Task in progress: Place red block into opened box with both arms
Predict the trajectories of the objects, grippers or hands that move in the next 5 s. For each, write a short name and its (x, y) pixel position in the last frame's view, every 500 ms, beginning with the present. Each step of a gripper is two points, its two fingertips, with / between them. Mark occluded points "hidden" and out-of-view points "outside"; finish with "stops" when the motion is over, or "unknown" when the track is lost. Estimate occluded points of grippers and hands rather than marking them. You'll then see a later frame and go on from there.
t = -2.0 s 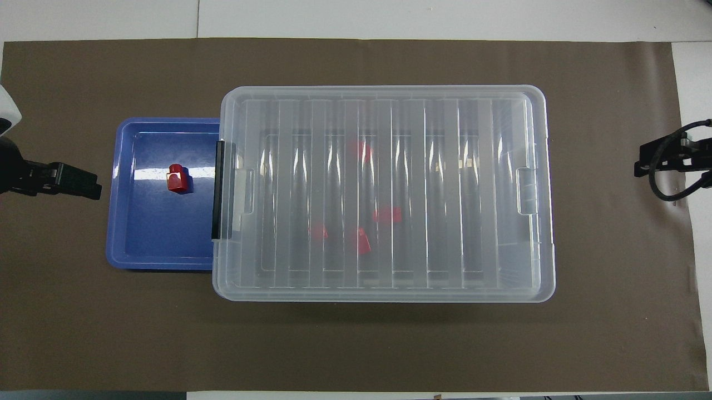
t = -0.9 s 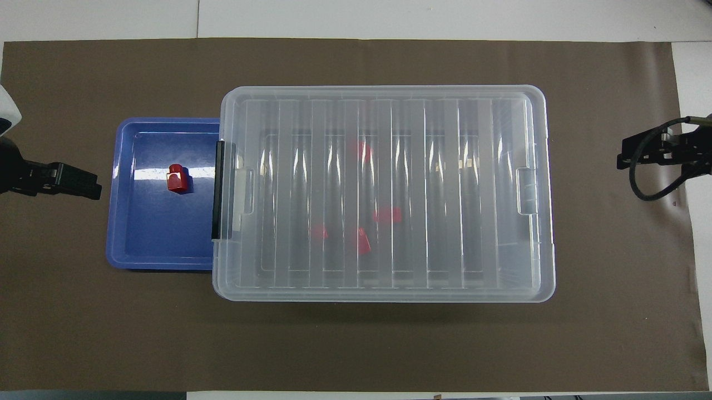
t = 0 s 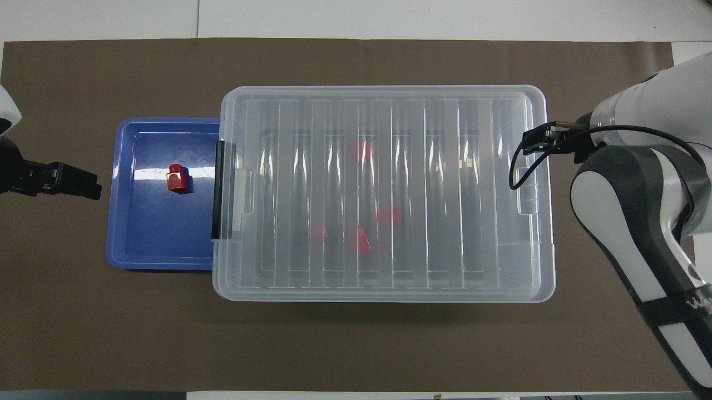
clear ribbed plastic lid: (384, 192) (384, 192) (384, 192) (384, 192) (385, 192) (404, 192) (416, 192) (436, 193) (447, 193) (481, 194) (499, 195)
robot's left gripper: (90, 190)/(30, 187) (90, 190)/(30, 187) (90, 190)/(30, 187) (90, 190)/(30, 187) (90, 190)/(30, 187) (90, 190)/(30, 187) (122, 179)/(68, 176) (175, 172)/(131, 169) (194, 180)/(156, 177) (191, 179)/(164, 178) (178, 172)/(163, 172)
robot's right gripper: (574, 156)/(528, 148) (568, 169)/(523, 162) (570, 171)/(525, 165) (579, 170)/(533, 165) (583, 171)/(537, 166) (602, 169)/(556, 167) (617, 169)/(571, 167) (633, 170)/(588, 170) (649, 172)/(603, 173) (676, 176)/(631, 178) (697, 180)/(651, 183)

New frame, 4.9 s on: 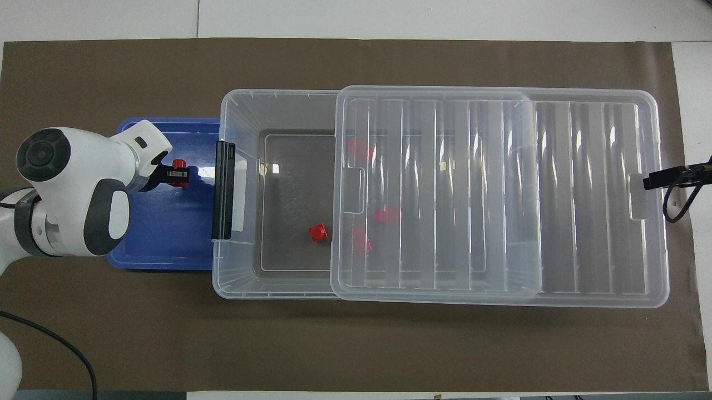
red block: (178, 173) (149, 160) (188, 168) (271, 186) (300, 188) (306, 189) (305, 183) (301, 176) stops
robot's left gripper: (179, 173)/(165, 172) (153, 162)/(136, 161) (192, 171)/(174, 169) (275, 187)/(257, 185) (306, 186)/(290, 185) (309, 186)/(294, 185) (303, 176)/(289, 176) (305, 170)/(278, 169) (298, 173)/(252, 173) (273, 172)/(224, 175) (208, 163)/(157, 167)
robot's right gripper: (695, 179)/(649, 183) (702, 181)/(656, 185) (709, 181)/(663, 186) (707, 171)/(658, 174) outside/(665, 179) outside/(660, 191) outside/(654, 187) outside/(654, 187) outside/(654, 187) outside/(659, 181) (704, 176)/(696, 177)

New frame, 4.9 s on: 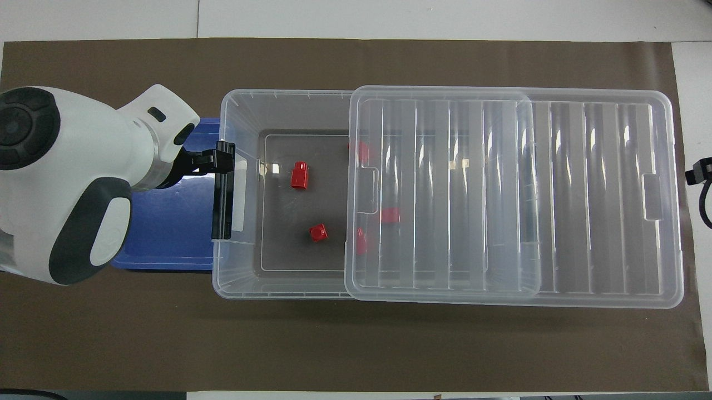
clear ribbed plastic lid: (512, 196) (512, 196) (512, 196) (505, 194) (480, 192) (447, 191) (420, 191) (399, 192) (384, 192) stops
robot's left gripper: (216, 163)/(166, 169) (191, 163)/(138, 166) (178, 160)/(125, 163) (117, 159)/(61, 160) (81, 169)/(22, 169) (77, 182)/(15, 180) (74, 190)/(12, 190) (72, 188)/(10, 186) (71, 185)/(9, 183) (73, 180)/(12, 178) (75, 179)/(14, 178)
robot's right gripper: (704, 176)/(691, 177) outside (690, 180)/(689, 180) (678, 181)/(678, 181) (646, 174)/(646, 174) (611, 172)/(610, 172) (584, 173)/(583, 173) (564, 174)/(564, 174) (551, 175)/(550, 175) (586, 175)/(585, 175) (663, 181)/(659, 181)

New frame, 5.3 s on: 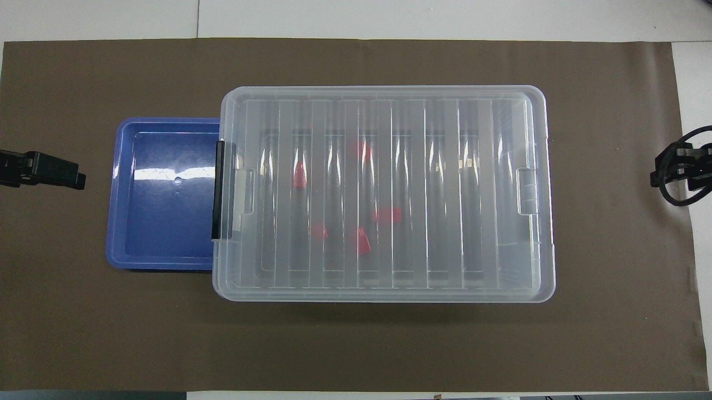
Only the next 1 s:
robot's right gripper: (688, 182)/(656, 179) (711, 179)/(648, 172) (708, 171)/(646, 165)

